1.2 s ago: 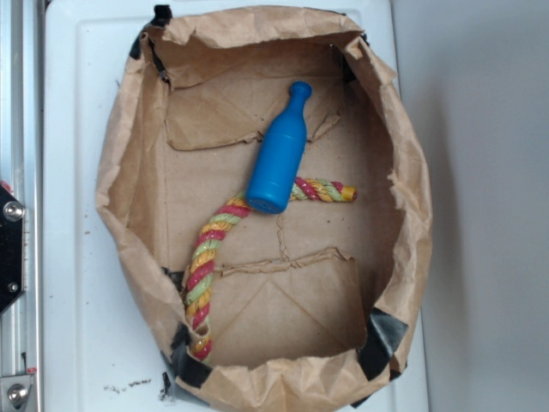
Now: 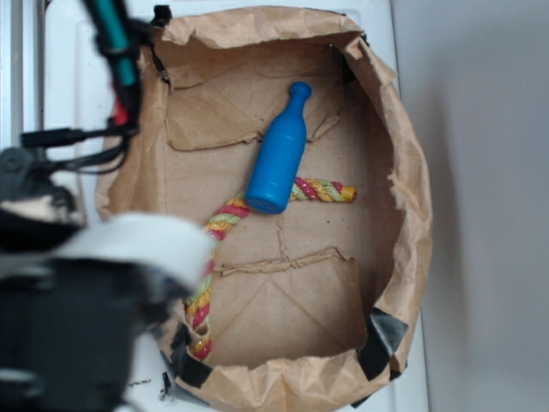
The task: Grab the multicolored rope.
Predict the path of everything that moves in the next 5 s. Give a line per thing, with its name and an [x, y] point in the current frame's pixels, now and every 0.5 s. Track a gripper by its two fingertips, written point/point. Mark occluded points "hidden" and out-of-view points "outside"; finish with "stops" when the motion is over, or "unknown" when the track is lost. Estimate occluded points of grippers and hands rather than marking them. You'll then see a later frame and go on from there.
black robot gripper: [73, 330]/[73, 232] [196, 266]/[188, 165] [271, 227]/[258, 124] [266, 234]/[241, 133] [255, 245]/[210, 150] [252, 249]/[202, 161] [256, 257]/[209, 172] [248, 275]/[204, 200] [221, 271]/[203, 248] [245, 303]/[226, 279] [268, 335]/[248, 310]

